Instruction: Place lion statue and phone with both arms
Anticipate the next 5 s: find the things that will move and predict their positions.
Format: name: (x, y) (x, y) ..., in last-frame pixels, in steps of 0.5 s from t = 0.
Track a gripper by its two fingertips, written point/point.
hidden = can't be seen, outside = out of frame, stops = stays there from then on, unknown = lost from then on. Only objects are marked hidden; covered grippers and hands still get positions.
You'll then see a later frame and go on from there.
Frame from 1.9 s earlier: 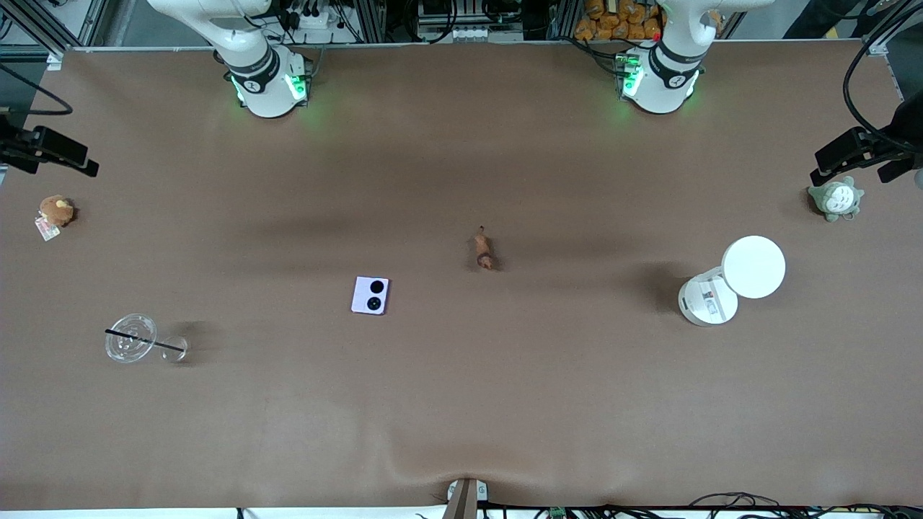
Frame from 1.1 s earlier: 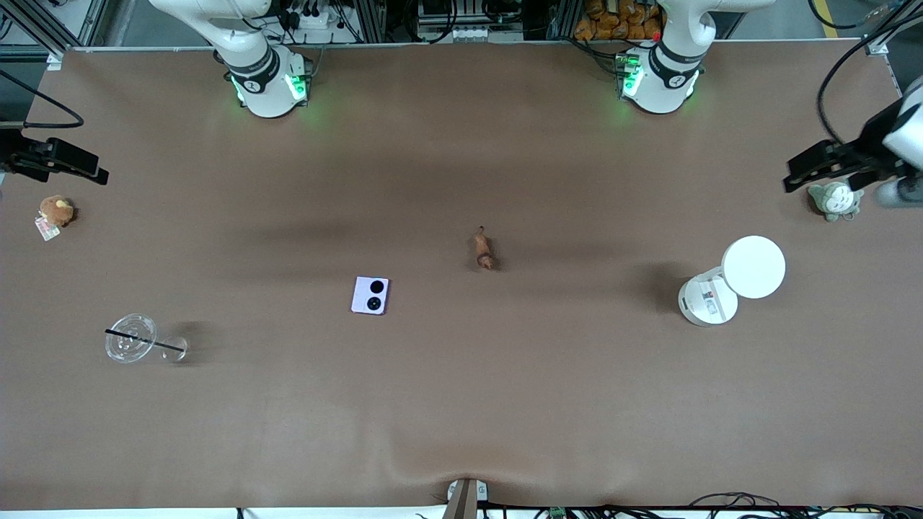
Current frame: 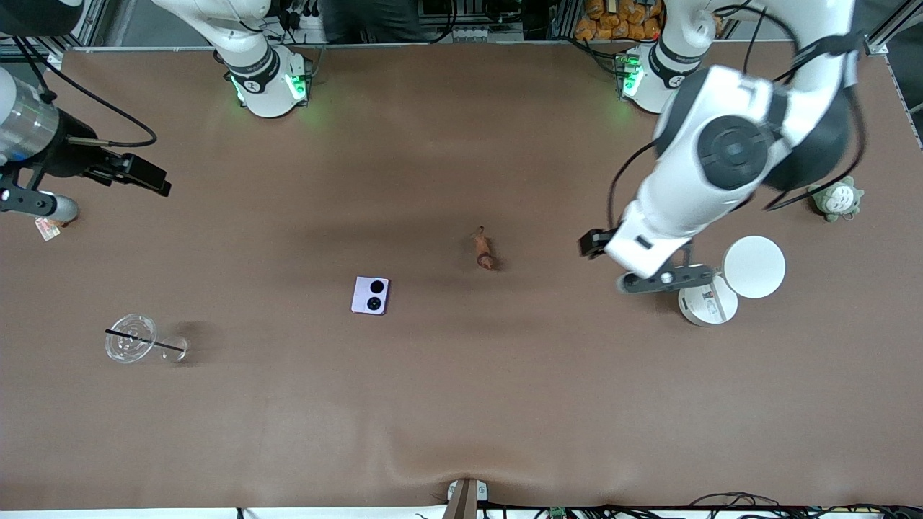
brown lion statue: (485, 249) (485, 249) (485, 249) hidden hidden hidden hidden hidden hidden (659, 303) (662, 311)
robot's left gripper: (592, 256)/(642, 250) (516, 262)/(561, 257) (479, 270)/(520, 268) (461, 263)/(500, 258) (466, 262)/(495, 258) (474, 264)/(488, 262) (522, 291)/(537, 289) (588, 316)/(603, 314) (635, 320)/(651, 318) (648, 321)/(663, 321) (643, 320)/(676, 321)
robot's right gripper: (115, 181)/(167, 190) (127, 188)/(178, 198) (142, 195)/(192, 205) (152, 194)/(202, 204) (181, 197)/(232, 210) (209, 222)/(257, 233) (280, 247)/(325, 249) (326, 274)/(368, 272) (347, 282)/(386, 287) (352, 292)/(388, 296) (352, 291)/(388, 294)

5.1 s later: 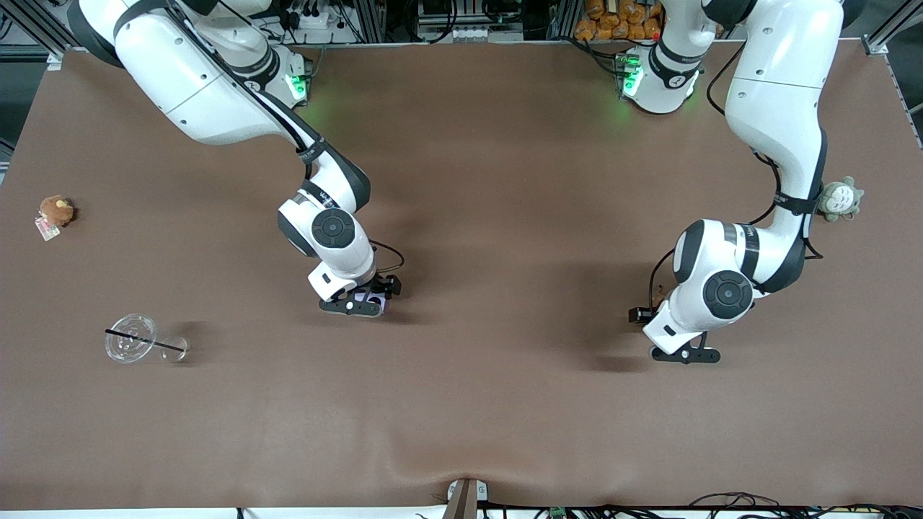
lavender flip phone: (371, 296) (371, 296) (371, 296) (337, 316) (277, 343) (238, 356) (233, 356) (226, 356) stops
robot's left gripper: (641, 321)/(676, 321) (647, 317)/(692, 319) (697, 320)/(751, 319) (774, 284)/(835, 278) (797, 237)/(858, 230) (817, 182)/(881, 174) (820, 150)/(886, 147) (813, 166)/(879, 166) stops
robot's right gripper: (352, 291)/(388, 294) (350, 294)/(386, 297) (351, 300)/(385, 303) (339, 313)/(371, 317) (242, 356)/(277, 359) (222, 362)/(256, 366) (215, 360)/(248, 364) (206, 363)/(240, 365) (202, 361)/(242, 364) (199, 368)/(240, 369) (191, 347)/(237, 346)

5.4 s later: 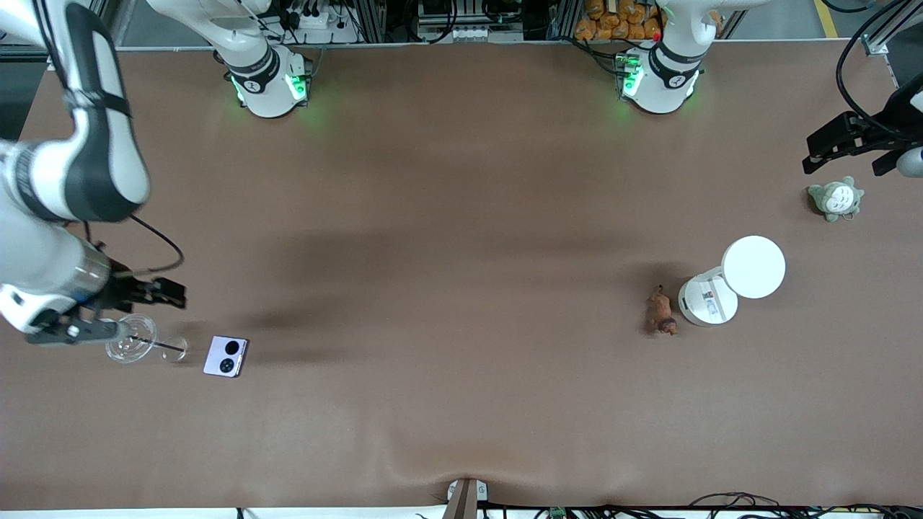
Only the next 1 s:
robot's right gripper: (135, 308)/(183, 304) (66, 250)/(121, 248) (23, 178)/(78, 179)

